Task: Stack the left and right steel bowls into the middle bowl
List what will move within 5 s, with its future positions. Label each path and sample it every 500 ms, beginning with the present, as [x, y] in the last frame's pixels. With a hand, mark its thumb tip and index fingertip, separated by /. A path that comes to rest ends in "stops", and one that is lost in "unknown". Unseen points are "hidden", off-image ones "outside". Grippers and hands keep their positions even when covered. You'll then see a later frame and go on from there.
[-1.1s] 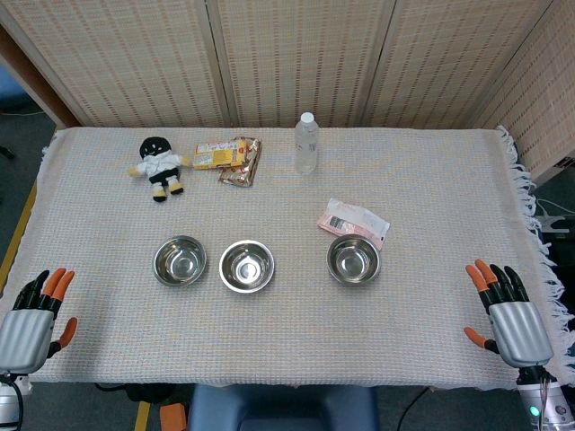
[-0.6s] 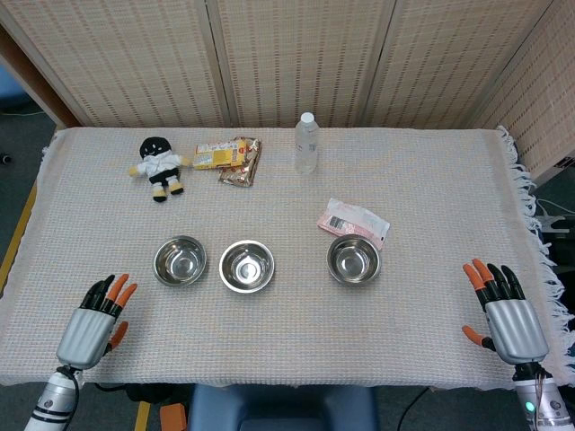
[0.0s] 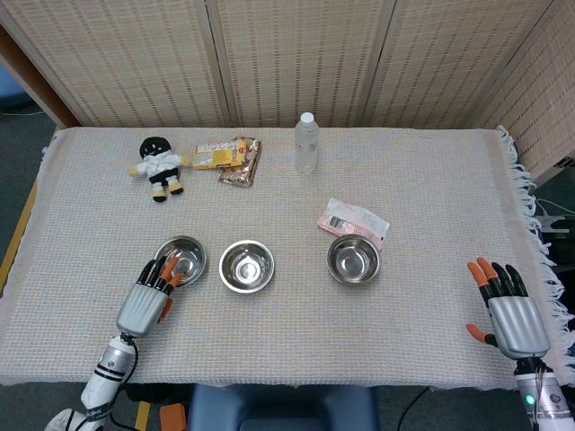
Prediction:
steel bowl: [180, 261] [182, 260] [194, 256] [223, 256] [247, 265] stops
steel bowl: [353, 260] [353, 260] [353, 260] [353, 260] [353, 260] [353, 260] [353, 260] [353, 258] [341, 256] [296, 258] [251, 263]
left robot hand: [170, 301]/[181, 275] [177, 289]/[180, 271] [183, 283]/[185, 268] [208, 283]/[213, 269] [227, 289]/[241, 269] [199, 298]/[218, 264] [147, 305]/[157, 267] [107, 306]/[107, 265] [102, 304]/[103, 262] [97, 303]/[97, 261] [94, 303]/[92, 261]
right robot hand: [468, 326]/[469, 264] [469, 325]/[471, 263] [469, 326]/[470, 264] [469, 326]/[470, 264] [470, 327]/[471, 264] [443, 323]/[439, 263] [401, 306]/[394, 260] [366, 285]/[362, 260] [346, 287]/[341, 263] [303, 289]/[295, 264] [266, 290]/[249, 259]

